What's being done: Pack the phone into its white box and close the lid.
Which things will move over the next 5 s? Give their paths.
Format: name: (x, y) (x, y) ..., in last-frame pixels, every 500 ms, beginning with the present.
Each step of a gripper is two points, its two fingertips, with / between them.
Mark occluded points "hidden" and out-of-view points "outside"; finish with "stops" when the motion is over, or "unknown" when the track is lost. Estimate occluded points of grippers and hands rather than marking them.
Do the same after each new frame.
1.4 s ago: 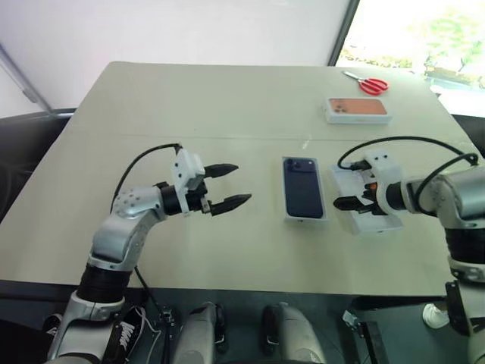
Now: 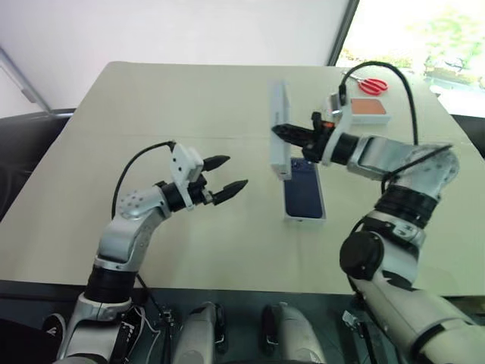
white box lid with blue phone picture: (280, 130) (268, 155) (268, 177) (277, 180) (287, 182) (296, 186) (304, 190) (309, 190) stops
left gripper: (230, 158)/(248, 180) (240, 164)/(250, 177) (255, 173)/(254, 175) (269, 171)/(268, 173) (276, 174)/(275, 176) (278, 181)/(276, 183) (279, 188)/(278, 190) (282, 184)/(281, 187) (286, 178)/(284, 181) (288, 171)/(287, 173) (291, 164)/(290, 166)
right gripper: (271, 128)/(275, 132) (262, 153)/(266, 156) (262, 173)/(266, 176) (302, 163)/(305, 166) (328, 163)/(331, 166) (326, 170)/(328, 173) (323, 178)/(325, 181) (323, 179)/(326, 182) (323, 180)/(326, 181) (322, 177)/(325, 178) (318, 171)/(321, 172)

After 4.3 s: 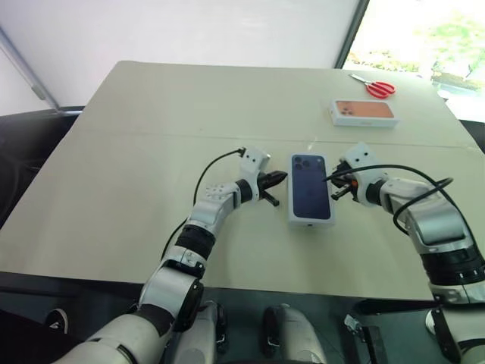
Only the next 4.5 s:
left gripper: (287, 174)/(286, 176) (290, 167)/(289, 169) (293, 160)/(291, 162) (289, 178)/(287, 180) (286, 200)/(284, 202) (289, 201)/(287, 202) (289, 195)/(287, 197) (297, 173)/(295, 175) (303, 175)/(301, 177) (296, 207)/(294, 209)
right gripper: (323, 179)/(326, 180) (320, 173)/(323, 174) (317, 167)/(320, 168) (323, 178)/(326, 179) (332, 197)/(335, 200) (334, 205)/(337, 208) (332, 200)/(335, 201) (317, 174)/(320, 176) (313, 174)/(315, 176) (325, 209)/(327, 211)

